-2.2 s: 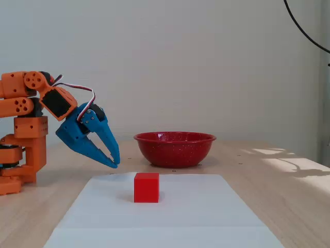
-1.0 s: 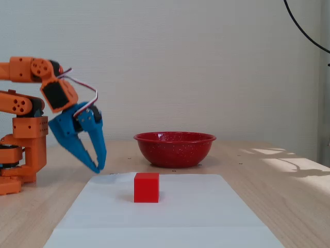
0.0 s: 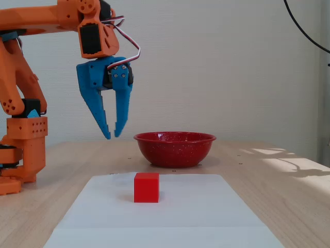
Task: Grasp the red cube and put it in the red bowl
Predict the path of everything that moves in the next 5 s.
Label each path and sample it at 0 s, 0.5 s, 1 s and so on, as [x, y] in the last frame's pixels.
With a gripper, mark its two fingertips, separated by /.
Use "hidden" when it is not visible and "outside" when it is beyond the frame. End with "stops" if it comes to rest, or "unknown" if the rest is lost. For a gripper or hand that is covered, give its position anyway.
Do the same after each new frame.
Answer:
red cube: [146, 188] [146, 188] [146, 188] [146, 188] [146, 188] [146, 188] [146, 188] [146, 188] [146, 188] [146, 188] [146, 166]
blue gripper: [109, 138]/[117, 136] [105, 149]/[146, 143] [102, 160]/[176, 150] [111, 181]/[187, 168] [110, 197]/[184, 188] [119, 201]/[189, 193] [122, 201]/[190, 193] [123, 198]/[188, 192] [122, 198]/[185, 193] [128, 194]/[164, 195] [131, 172]/[159, 176]

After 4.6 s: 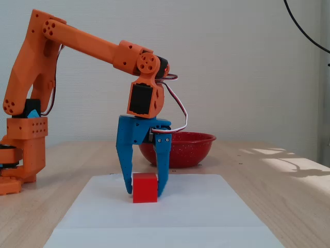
red cube: [145, 188] [146, 161] [152, 139] [159, 118] [165, 97] hidden hidden hidden hidden hidden hidden
blue gripper: [130, 193]/[159, 196] [131, 166]/[159, 171] [140, 146]/[164, 147] [149, 126]/[169, 122] [158, 105]/[174, 98] [151, 128]/[176, 119] [144, 118]/[163, 111] [137, 87]/[141, 85] [143, 97]/[145, 93] [147, 112]/[149, 108] [146, 126]/[147, 122]

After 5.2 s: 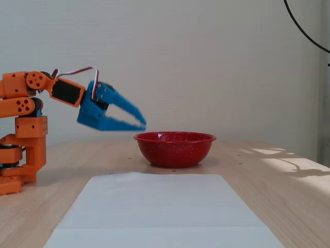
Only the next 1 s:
blue gripper: [145, 129]/[145, 124] [118, 165]/[120, 161] [117, 166]/[119, 161]

